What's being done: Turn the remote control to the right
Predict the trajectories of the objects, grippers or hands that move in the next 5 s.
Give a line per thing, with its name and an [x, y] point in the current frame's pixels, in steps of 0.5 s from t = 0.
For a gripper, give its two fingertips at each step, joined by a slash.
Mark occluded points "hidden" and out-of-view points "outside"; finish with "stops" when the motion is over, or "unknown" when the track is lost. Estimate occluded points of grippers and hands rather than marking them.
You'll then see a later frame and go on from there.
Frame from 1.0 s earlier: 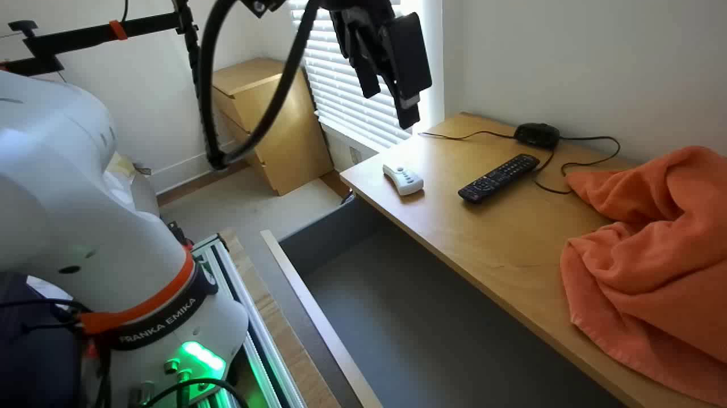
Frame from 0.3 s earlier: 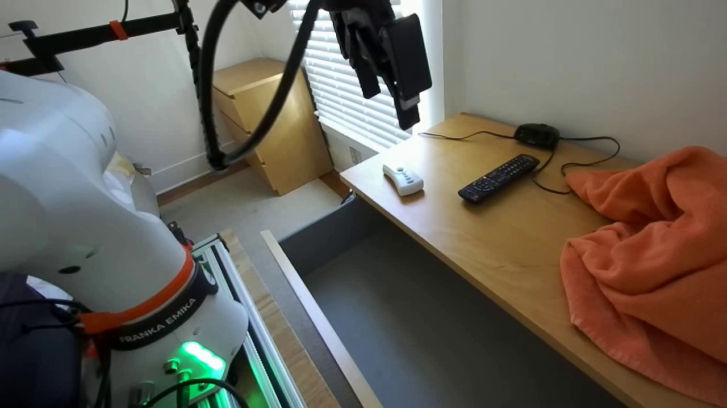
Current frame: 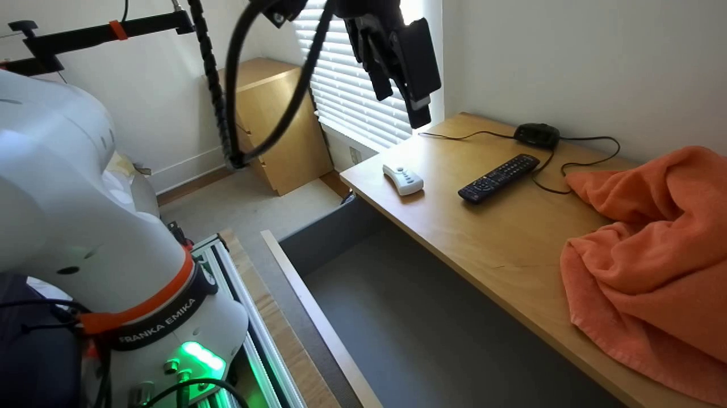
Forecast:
black robot gripper: [384, 97]/[421, 125] [415, 123]/[451, 147] [420, 135]/[456, 160] [434, 136]/[469, 158] [453, 144]/[488, 161] [468, 159]/[506, 174] [473, 167]/[511, 183] [480, 170]/[512, 186] [487, 173]/[510, 187] [493, 171]/[508, 183] [496, 168]/[507, 182]

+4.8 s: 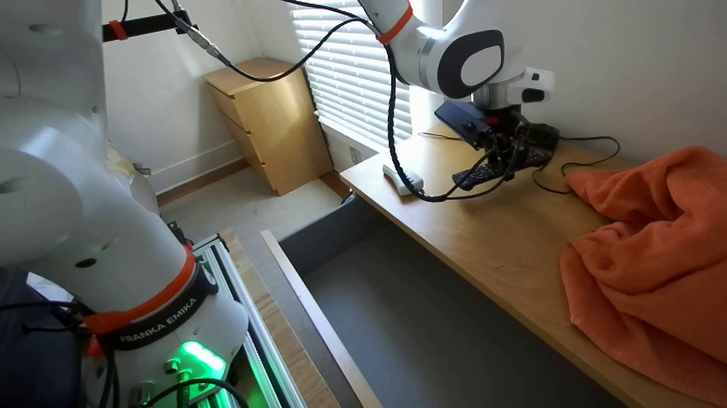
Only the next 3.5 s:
black remote control: [502, 168] [505, 173] [507, 179] [508, 187] stops
black robot gripper: [495, 165]/[509, 179] [498, 171]/[505, 185] [501, 176]/[501, 191] [503, 183]/[498, 198] [505, 184]/[494, 201] [510, 177]/[494, 196] [507, 168]/[497, 187] [504, 159]/[500, 178]

